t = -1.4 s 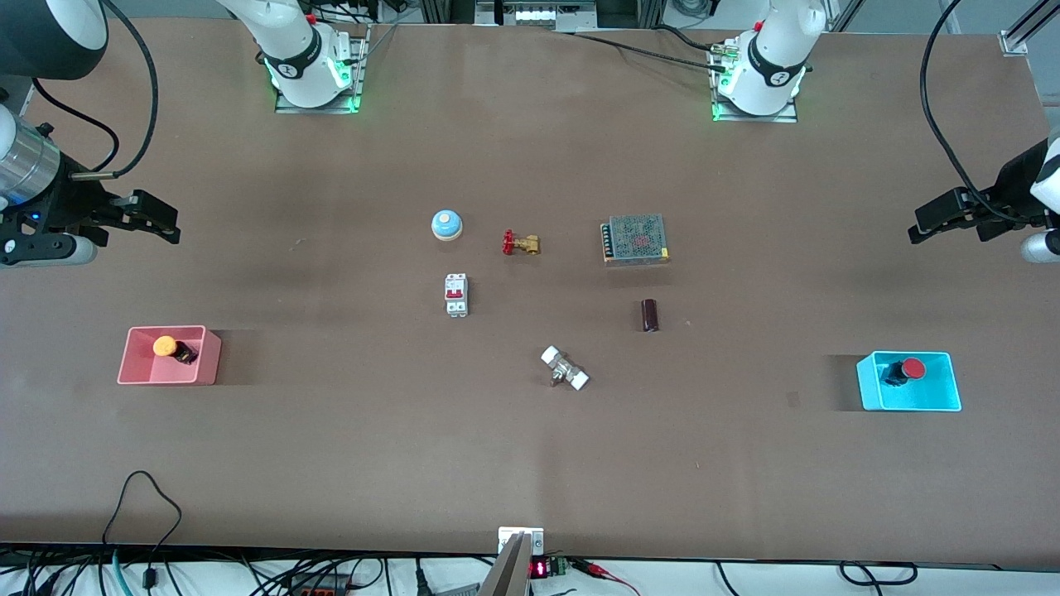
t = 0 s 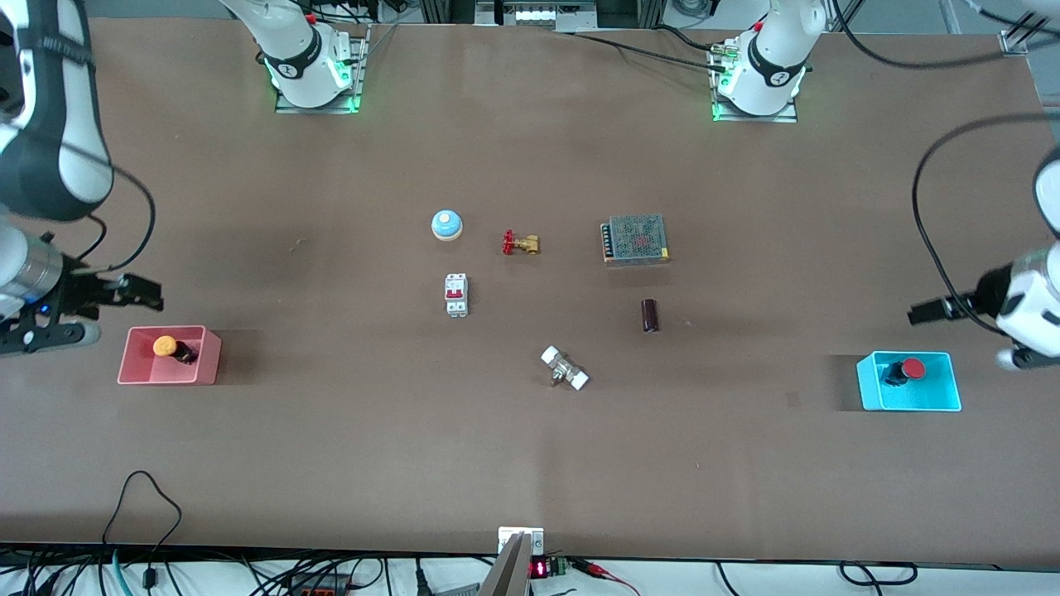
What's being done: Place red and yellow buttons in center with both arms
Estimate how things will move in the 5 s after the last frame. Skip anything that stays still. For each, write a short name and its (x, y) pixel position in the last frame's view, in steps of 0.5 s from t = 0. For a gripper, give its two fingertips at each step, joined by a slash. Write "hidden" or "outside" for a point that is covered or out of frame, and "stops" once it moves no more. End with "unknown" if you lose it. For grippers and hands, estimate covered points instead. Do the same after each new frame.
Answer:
yellow push button: (172, 348) (172, 348) (172, 348) (172, 348) (172, 348) (172, 348) (172, 348) (170, 350) (150, 337) (186, 308) (291, 299)
red push button: (904, 371) (904, 371) (904, 371) (904, 371) (903, 371) (908, 371) (927, 371) (921, 337) (867, 304) (808, 298) (788, 297)
robot's left gripper: (912, 320)/(966, 311) (915, 359)/(962, 355) (905, 377)/(953, 376) (896, 376)/(942, 375) (887, 373)/(931, 374) (888, 373)/(912, 374) (894, 374)/(911, 376) (945, 348)/(965, 351) (842, 300)/(859, 303) (792, 301)/(809, 302) (777, 299)/(793, 298)
robot's right gripper: (99, 315)/(158, 307) (96, 360)/(151, 350) (118, 362)/(170, 352) (131, 357)/(181, 347) (143, 357)/(191, 347) (146, 356)/(189, 347) (155, 355)/(185, 349) (161, 355)/(182, 351) (142, 350)/(163, 346) (164, 308)/(186, 304) (291, 298)/(312, 296)

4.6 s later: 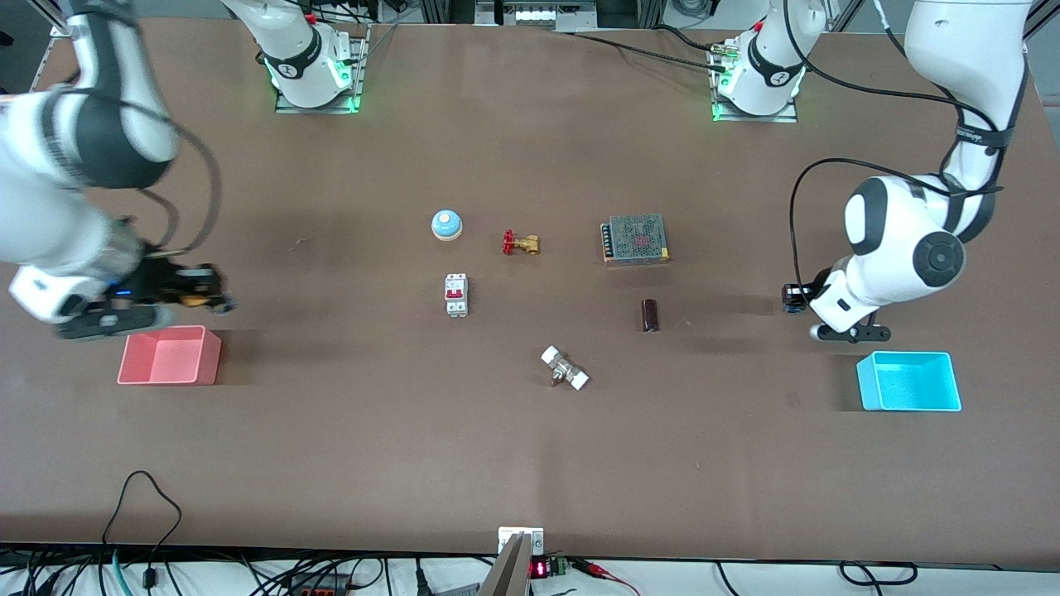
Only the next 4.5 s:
yellow push button: (205, 301) (312, 298) (359, 296) (375, 302) (382, 303) stops
red push button: (800, 298) (785, 296) (771, 296) stops
robot's left gripper: (786, 301)/(803, 301) (774, 299)/(790, 298) (774, 307)/(806, 305) (823, 315)/(871, 314) (865, 321)/(918, 320) (918, 291)/(983, 291) (925, 264)/(991, 263) (925, 266)/(990, 264) (924, 254)/(990, 252) (923, 248)/(988, 246)
robot's right gripper: (194, 303)/(216, 300) (302, 300)/(323, 298) (349, 299)/(368, 298) (364, 304)/(383, 303) (371, 309)/(389, 308) (369, 309)/(392, 308) (360, 312)/(396, 309) (297, 306)/(348, 308) (96, 246)/(157, 256) (85, 224)/(149, 231)

